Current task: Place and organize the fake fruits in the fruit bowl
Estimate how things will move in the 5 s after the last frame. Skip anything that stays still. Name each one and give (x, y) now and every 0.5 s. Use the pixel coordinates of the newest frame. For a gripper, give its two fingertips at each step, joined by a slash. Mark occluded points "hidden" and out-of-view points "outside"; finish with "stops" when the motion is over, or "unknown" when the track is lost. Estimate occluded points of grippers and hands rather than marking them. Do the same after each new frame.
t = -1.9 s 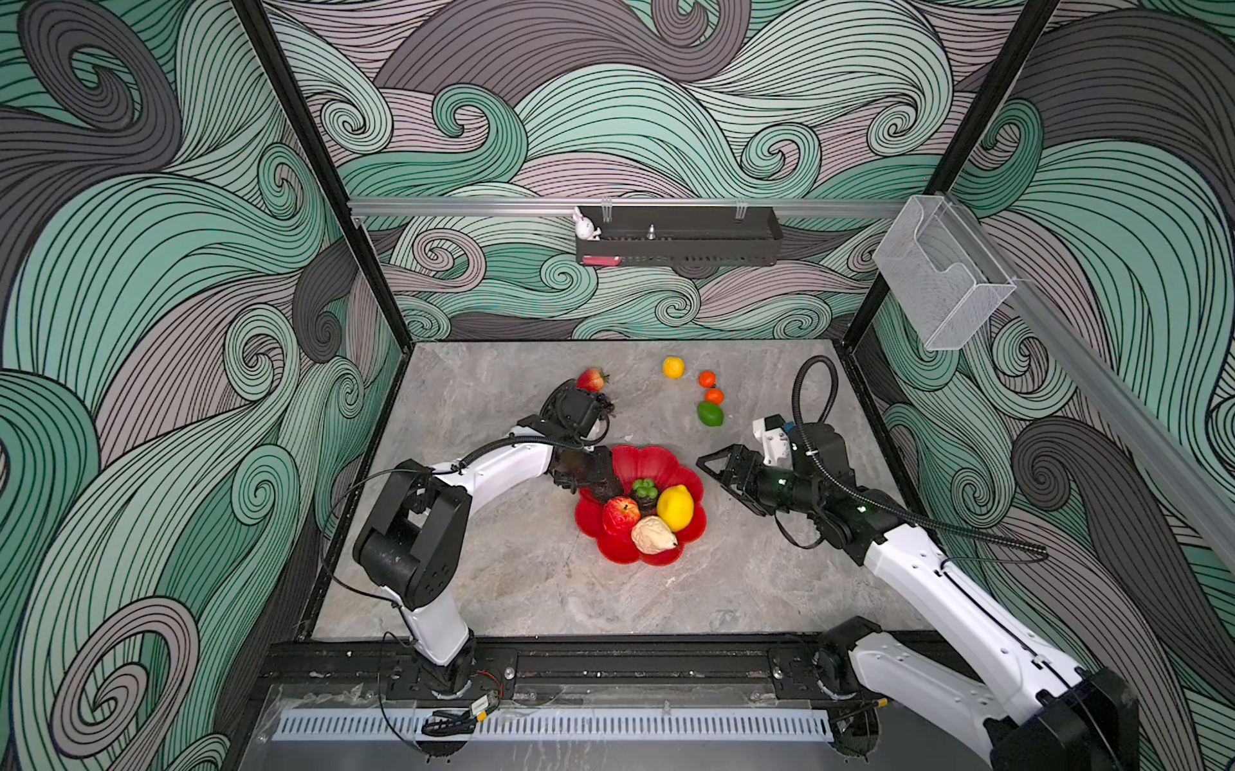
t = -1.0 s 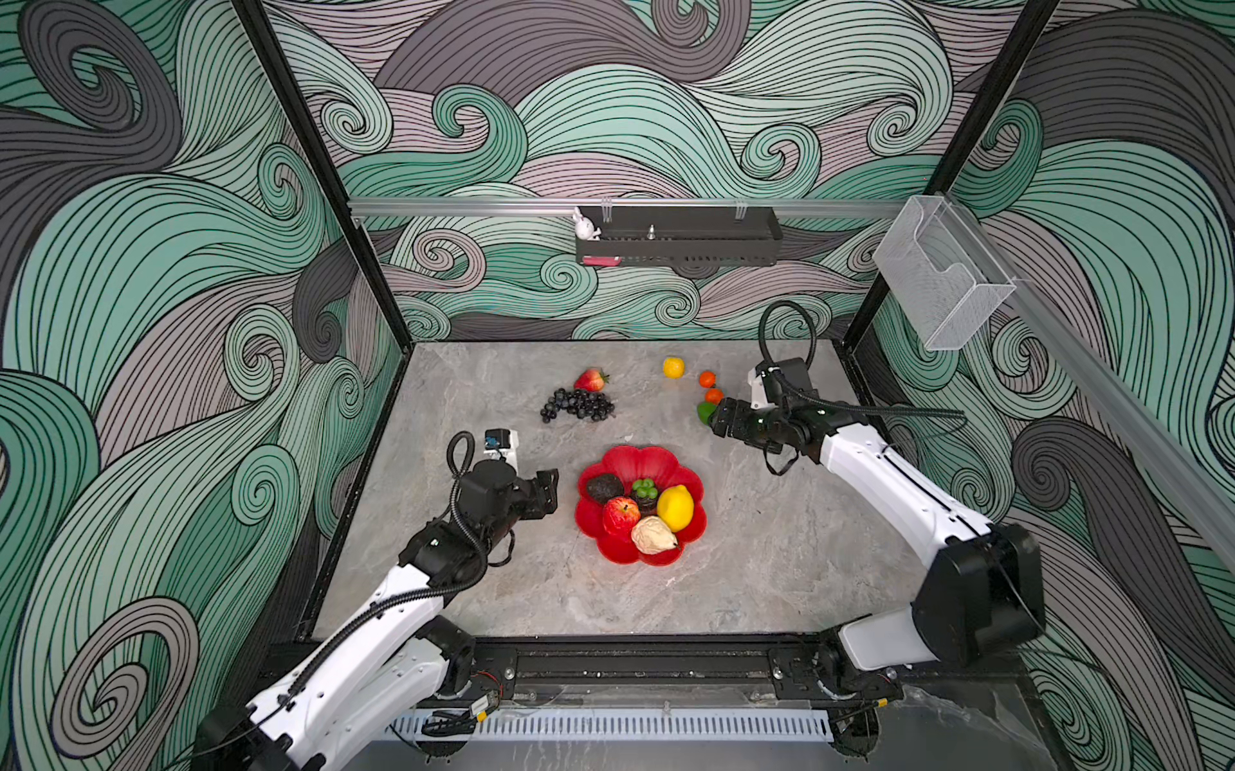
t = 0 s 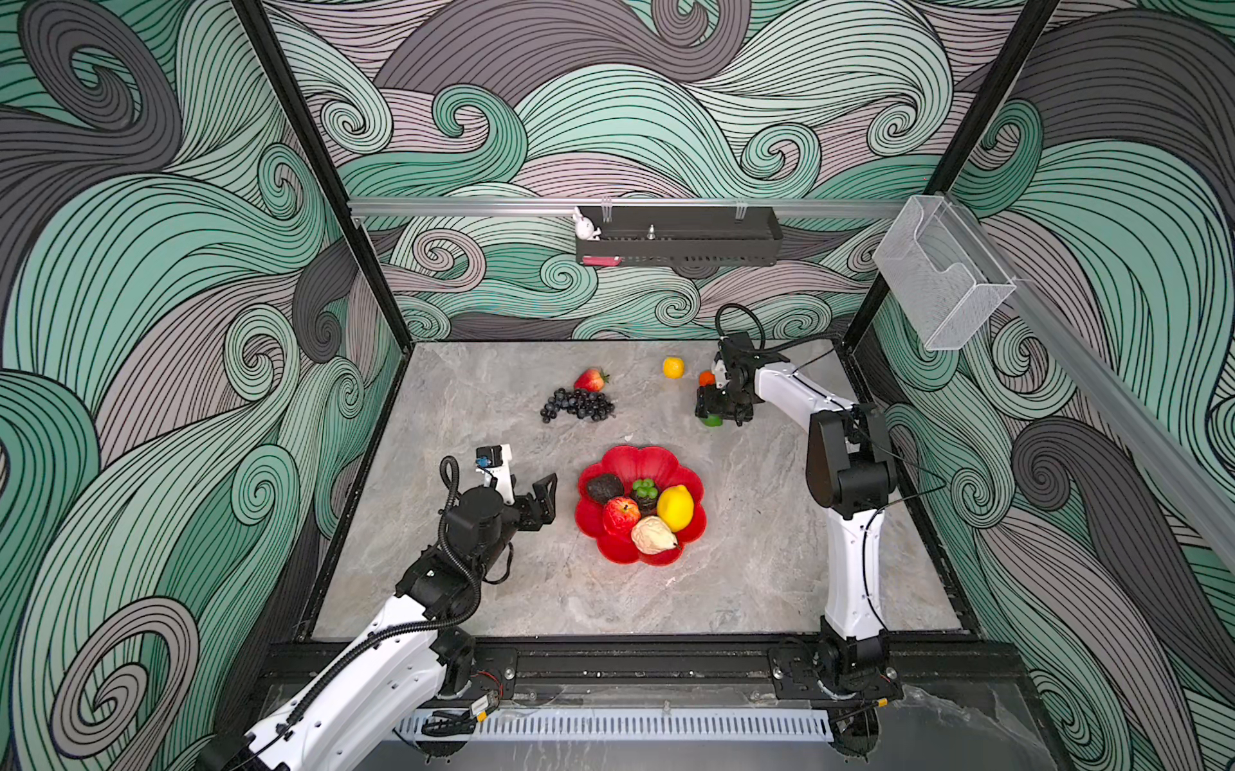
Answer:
green lime: (710, 412) (710, 412) (710, 412) hidden (661, 430) (638, 473) (628, 481) (624, 480) (623, 466) stops
robot's left gripper: (516, 478)/(555, 476) (517, 480)/(556, 478) (517, 480)/(556, 479) (521, 481)/(559, 478) (563, 479)/(594, 472) (601, 478)/(626, 474) (615, 481)/(633, 478) (623, 479)/(635, 478) (621, 460)/(636, 461) stops
robot's right gripper: (697, 413)/(726, 415) (699, 414)/(720, 415) (698, 417)/(719, 418) (694, 421)/(712, 422) (657, 447)/(674, 444) (632, 493)/(646, 482) (621, 503)/(634, 490) (620, 500)/(634, 486) (626, 499)/(654, 476) (667, 498)/(704, 476) (675, 505)/(712, 485)

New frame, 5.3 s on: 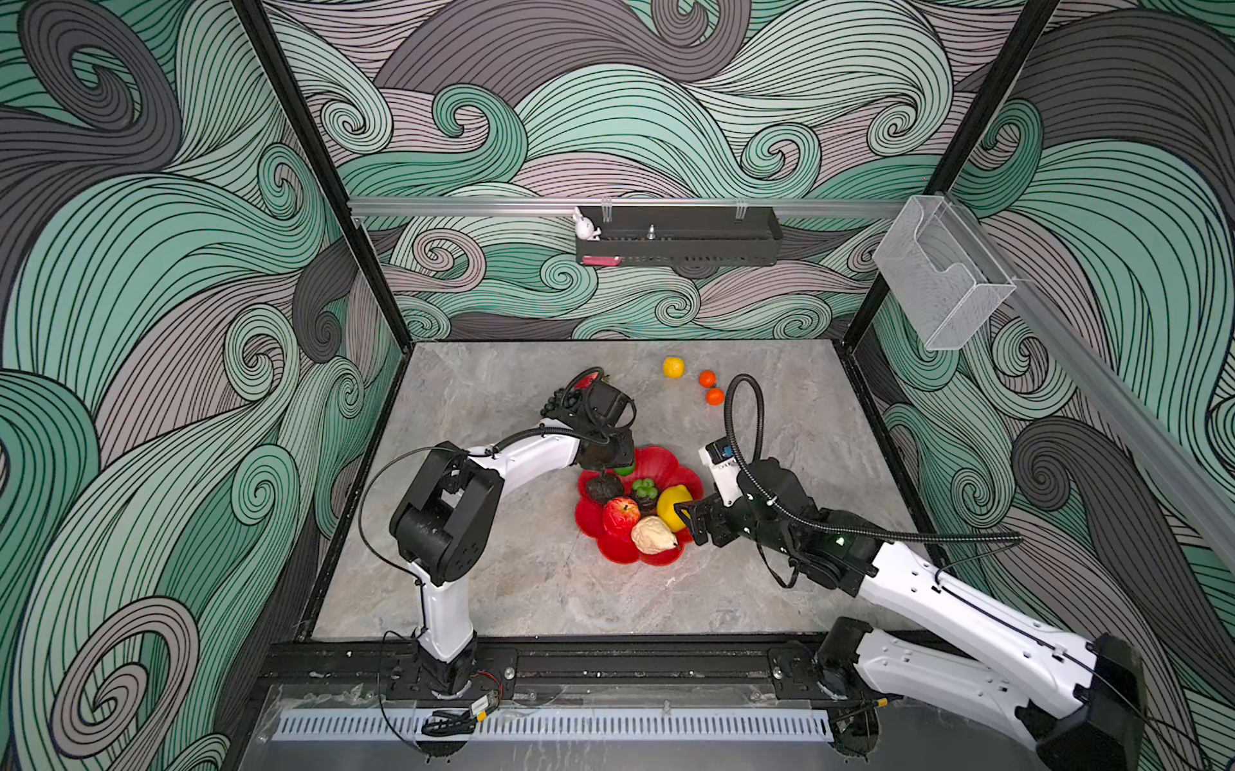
robot's left gripper: (615, 458)/(632, 456) (617, 461)/(634, 459) (616, 465)/(634, 463) (614, 466)/(637, 463) (612, 465)/(639, 461) (609, 445)/(637, 442) (536, 459)/(573, 459) (519, 478)/(557, 479) (524, 477)/(562, 481) stops
robot's right gripper: (675, 508)/(713, 487) (676, 507)/(714, 487) (676, 506)/(715, 486) (679, 503)/(719, 483) (682, 501)/(722, 482) (697, 474)/(741, 462) (696, 415)/(736, 419) (674, 391)/(699, 395) (663, 373)/(687, 377) stops

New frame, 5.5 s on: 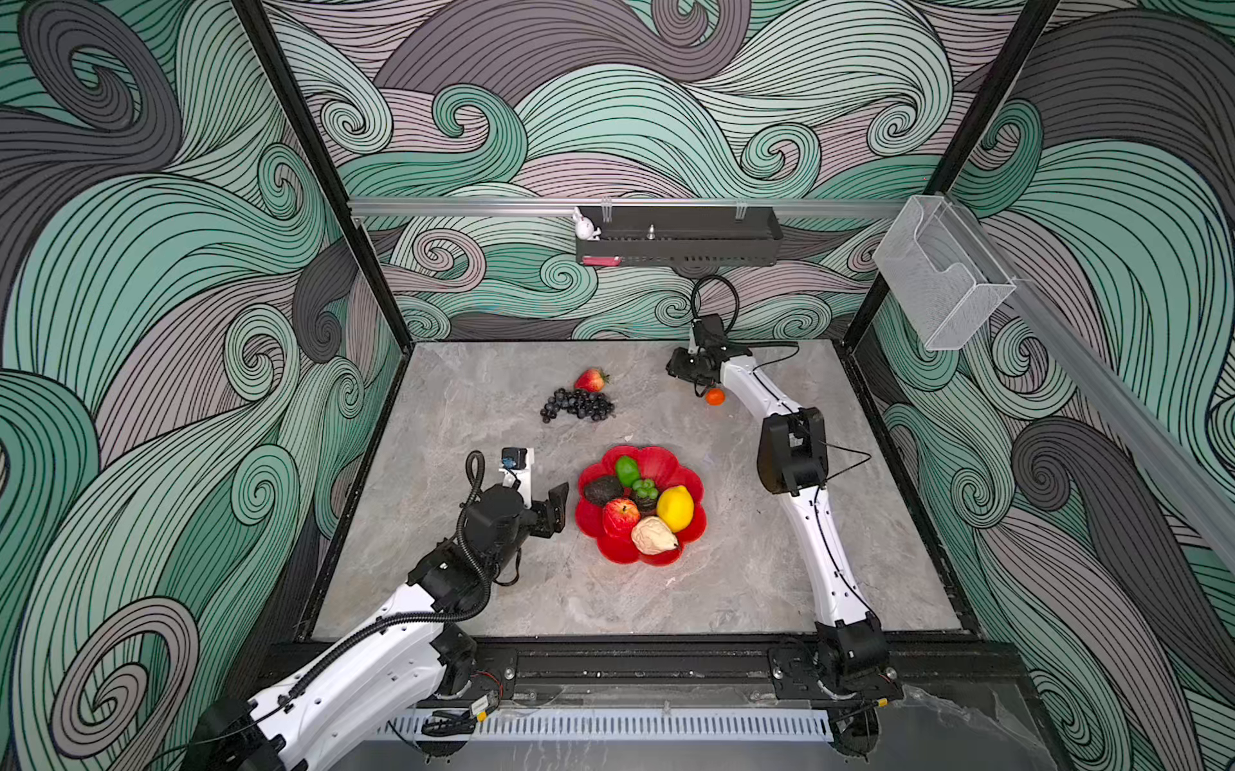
small yellow pear: hidden hidden (662, 432) (658, 450) (650, 475) (647, 474) (643, 470) (639, 467) (633, 464) (623, 464) (610, 480)
robot's left gripper: (530, 481)/(567, 486) (529, 481)/(566, 485) (548, 455)/(585, 450) (592, 461)/(623, 452) (619, 473)/(647, 462) (625, 477)/(650, 467) (631, 480)/(652, 471) (635, 481)/(655, 474) (633, 478)/(652, 471) (619, 465)/(639, 461) (601, 485)/(624, 485)
robot's right gripper: (668, 366)/(685, 372) (664, 386)/(679, 391) (664, 399)/(680, 401) (644, 467)/(659, 458) (637, 488)/(651, 473) (632, 487)/(647, 471) (627, 487)/(642, 471) (622, 482)/(637, 466) (623, 489)/(651, 464) (664, 500)/(700, 476) (685, 519)/(723, 504)

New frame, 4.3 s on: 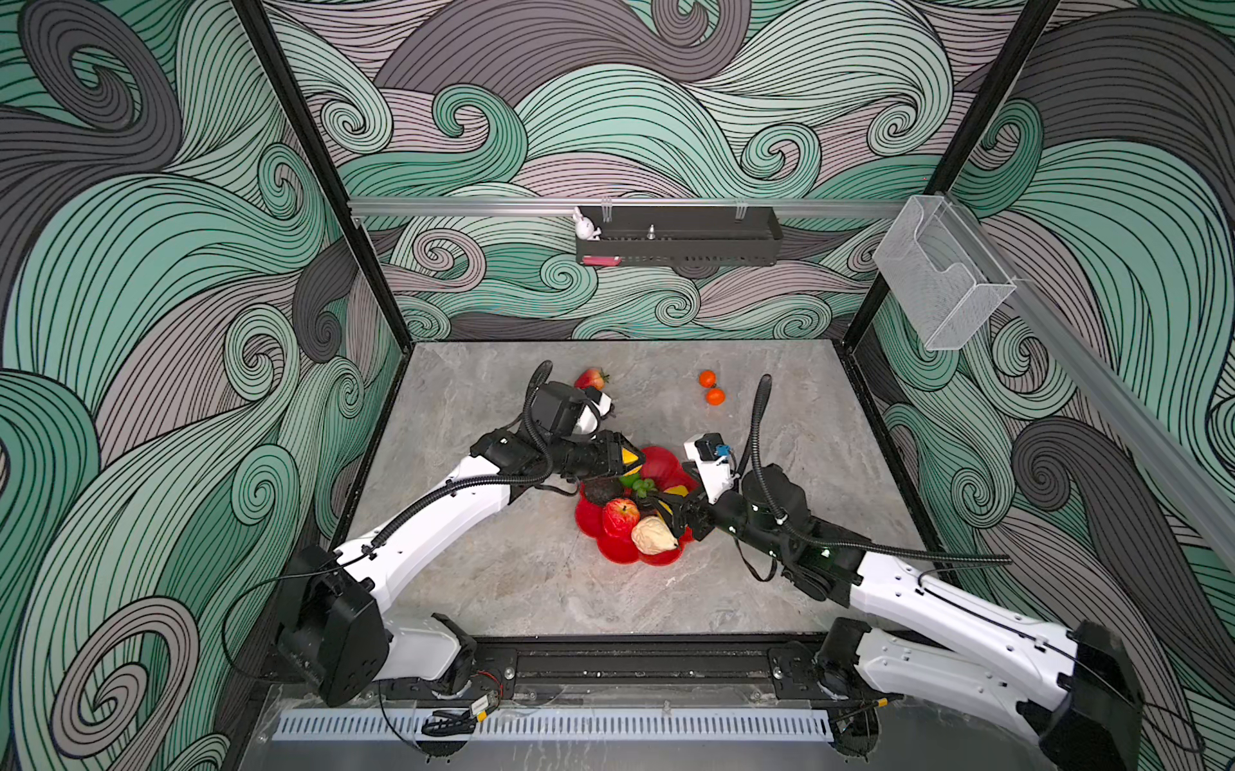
small yellow pear: (627, 459) (614, 475) hidden hidden hidden hidden hidden (592, 515) stops
robot's left gripper: (623, 466)/(643, 461) (607, 468)/(629, 467) (585, 518)/(609, 517) (581, 511)/(604, 509) (580, 512)/(604, 511) (580, 514)/(606, 514) (577, 513)/(610, 513) (572, 503)/(605, 502) (564, 412)/(602, 408) (565, 365)/(595, 373) (566, 364)/(593, 378)
robot's right gripper: (648, 494)/(682, 467) (683, 517)/(721, 500) (685, 518)/(724, 504) (683, 520)/(722, 505) (682, 521)/(720, 506) (679, 523)/(716, 507) (678, 524)/(715, 508) (678, 524)/(716, 508) (683, 512)/(721, 498) (689, 515)/(727, 502) (690, 523)/(728, 511)

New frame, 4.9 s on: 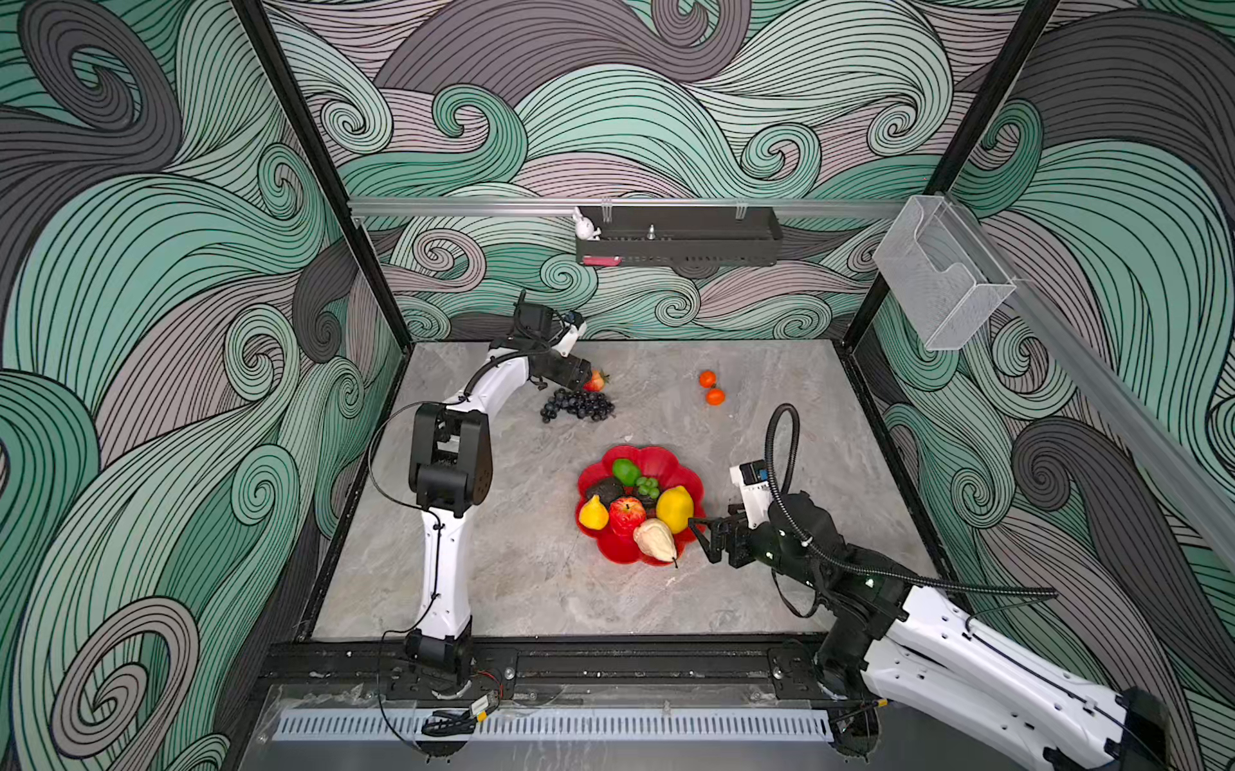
red strawberry with green top: (592, 380) (592, 380) (592, 380) hidden hidden (597, 368) (603, 369) (641, 418) (660, 473) (671, 497) (677, 507)
robot's left gripper: (564, 363)/(592, 376) (573, 358)/(597, 372) (583, 371)/(606, 385) (588, 374)/(609, 386) (590, 376)/(608, 387) (590, 360)/(608, 370) (596, 362)/(615, 372) (633, 413)/(652, 431) (651, 467)/(668, 491) (665, 488)/(682, 514) (669, 497)/(686, 525)
robot's right gripper: (689, 522)/(728, 509) (689, 526)/(728, 515) (686, 526)/(724, 517) (688, 524)/(725, 515) (686, 525)/(724, 517) (687, 525)/(724, 516) (693, 520)/(731, 513) (706, 505)/(740, 499) (709, 496)/(732, 491) (695, 501)/(710, 497) (693, 501)/(702, 500)

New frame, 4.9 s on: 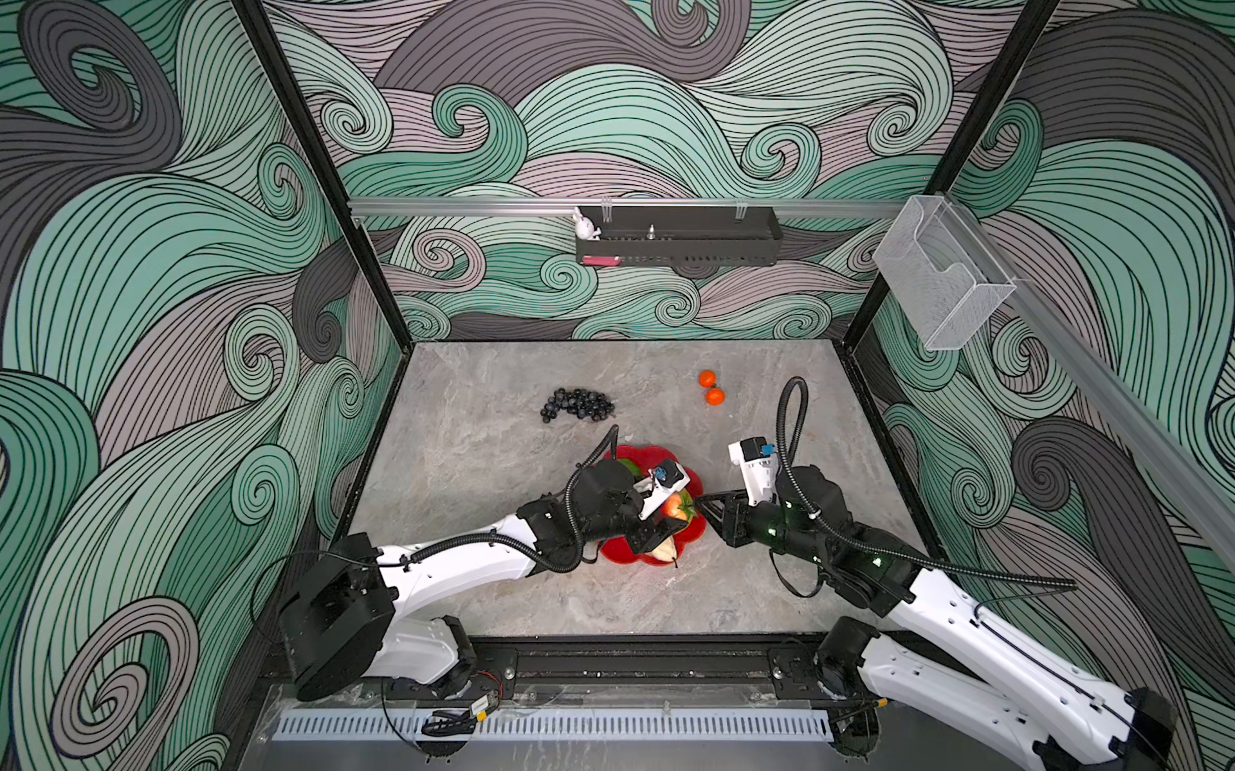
red strawberry with green top: (677, 507) (677, 509) (677, 509) (677, 511) (666, 516) (647, 528) (627, 534) (621, 538) stops
robot's left gripper: (669, 496)/(685, 524) (670, 497)/(686, 525) (671, 498)/(687, 526) (668, 494)/(689, 528) (618, 479)/(657, 517) (523, 452)/(576, 474) (468, 448)/(528, 459) (465, 450)/(524, 461) (463, 451)/(521, 462) (464, 453)/(523, 464) (473, 465)/(531, 469)
robot's right gripper: (694, 501)/(702, 499) (692, 503)/(700, 502) (691, 505)/(696, 505) (689, 506)/(690, 506) (687, 505)/(688, 505) (653, 518)/(655, 518) (632, 524)/(634, 522) (622, 529)/(623, 527) (617, 534)/(620, 529) (615, 540)/(627, 522) (657, 468)/(684, 452)

